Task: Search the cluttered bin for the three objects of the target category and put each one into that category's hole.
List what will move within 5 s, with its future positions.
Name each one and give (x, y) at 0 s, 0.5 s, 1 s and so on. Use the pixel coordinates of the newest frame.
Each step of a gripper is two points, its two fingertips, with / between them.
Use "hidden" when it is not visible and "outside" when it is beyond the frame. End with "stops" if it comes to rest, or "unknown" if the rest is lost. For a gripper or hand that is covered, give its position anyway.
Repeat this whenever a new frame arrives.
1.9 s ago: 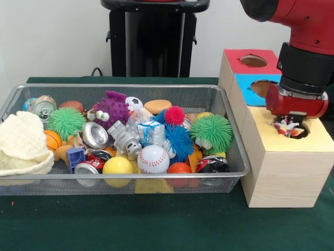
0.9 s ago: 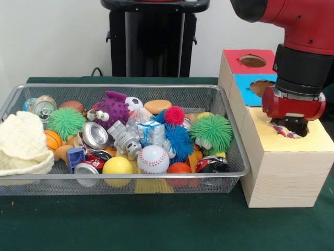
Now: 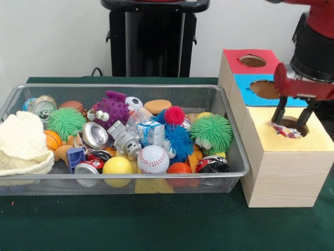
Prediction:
gripper: (294, 124)/(278, 122) (297, 102)/(275, 99) (306, 103)/(280, 100) (285, 109)/(259, 105) (268, 112)/(242, 108) (259, 115)/(232, 112) (252, 115)/(224, 112) (242, 91)/(213, 88) (213, 44)/(184, 41) (171, 44)/(141, 42) (179, 64)/(150, 63)

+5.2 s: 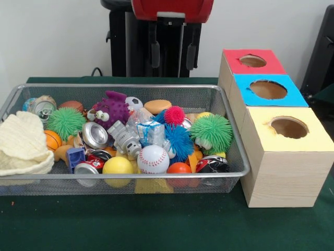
gripper: (182, 68)/(154, 66) (177, 78)/(152, 76) (156, 84)/(131, 82) (128, 90)/(103, 88) (132, 100)/(107, 98) (147, 103)/(124, 102) (147, 104)/(125, 104) (127, 112)/(106, 111) (120, 111)/(100, 111) (124, 106)/(105, 107) (128, 103)/(110, 104)

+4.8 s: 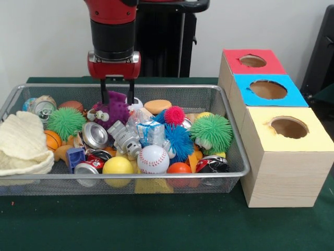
purple spiky toy with eyes: (112, 110) (111, 110) (109, 113) (107, 116) (108, 118) (110, 112) (115, 104) (120, 100) (126, 96) (136, 92) (153, 88)
crumpled colorful paper: hidden hidden hidden hidden hidden (130, 116) (133, 116) (137, 115) (142, 115) (153, 114) (172, 109)
gray toy robot: (125, 139) (125, 139) (125, 139) (125, 139) (125, 139) (124, 140) (124, 140) (124, 139) (127, 137) (132, 136) (139, 136)
crushed clear plastic bottle: (149, 132) (149, 132) (149, 132) (149, 132) (149, 132) (150, 132) (152, 132) (153, 132) (155, 133) (166, 136) (171, 141)
gripper: (126, 105)/(107, 105) (126, 106)/(109, 107) (121, 115)/(104, 117) (121, 120)/(105, 121) (120, 123)/(120, 123) (117, 118)/(117, 118) (121, 98)/(121, 98) (127, 98)/(127, 98) (131, 96)/(131, 96) (140, 88)/(140, 88) (156, 82)/(156, 82)

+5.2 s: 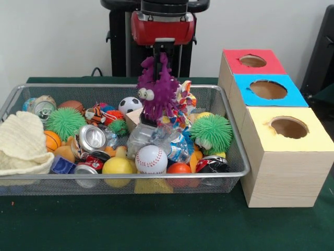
purple spiky toy with eyes: (159, 88) (163, 84) (165, 75) (166, 56) (171, 39) (181, 34) (197, 30) (215, 24) (234, 16) (245, 10) (249, 9)
crumpled colorful paper: (178, 107) (186, 105) (190, 98) (192, 80) (195, 64) (205, 60) (219, 55) (235, 49) (251, 42) (262, 39) (264, 38)
gripper: (161, 80)/(161, 80) (167, 75)/(167, 75) (166, 66)/(166, 66) (168, 45)/(168, 45) (172, 29)/(172, 29) (185, 23)/(185, 23) (199, 19)/(199, 19) (217, 12)/(217, 12) (239, 4)/(239, 4) outside outside

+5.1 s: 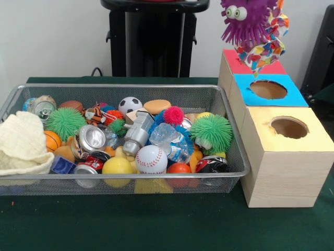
purple spiky toy with eyes: (249, 9) (249, 10) (247, 11) (246, 16) (252, 28) (261, 36) (268, 39) (273, 38) (278, 35) (278, 36) (277, 41)
crumpled colorful paper: (265, 38) (265, 39) (264, 39) (263, 43) (269, 52) (277, 59) (283, 63) (290, 63) (295, 62) (295, 63) (293, 67)
gripper: outside outside outside (250, 8)/(250, 8) (257, 20)/(257, 20) (269, 28)/(269, 28) (272, 30)/(272, 30) (279, 26)/(279, 26) (285, 22)/(285, 22) (279, 22)/(279, 22) (281, 33)/(281, 33)

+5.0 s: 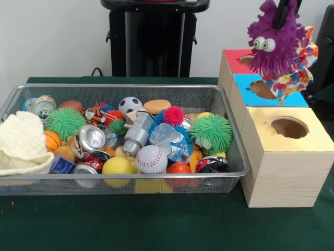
purple spiky toy with eyes: (277, 39) (280, 53) (290, 57) (299, 54) (303, 51) (295, 51) (294, 52) (292, 54) (290, 57) stops
crumpled colorful paper: (293, 66) (296, 76) (305, 81) (314, 81) (318, 82) (312, 81) (311, 82) (309, 85) (308, 87) stops
gripper: (280, 29)/(280, 29) (283, 43)/(283, 43) (293, 47)/(293, 47) (307, 42)/(307, 42) (307, 40)/(307, 40) (299, 40)/(299, 40) (298, 40)/(298, 40) (295, 46)/(295, 46) stops

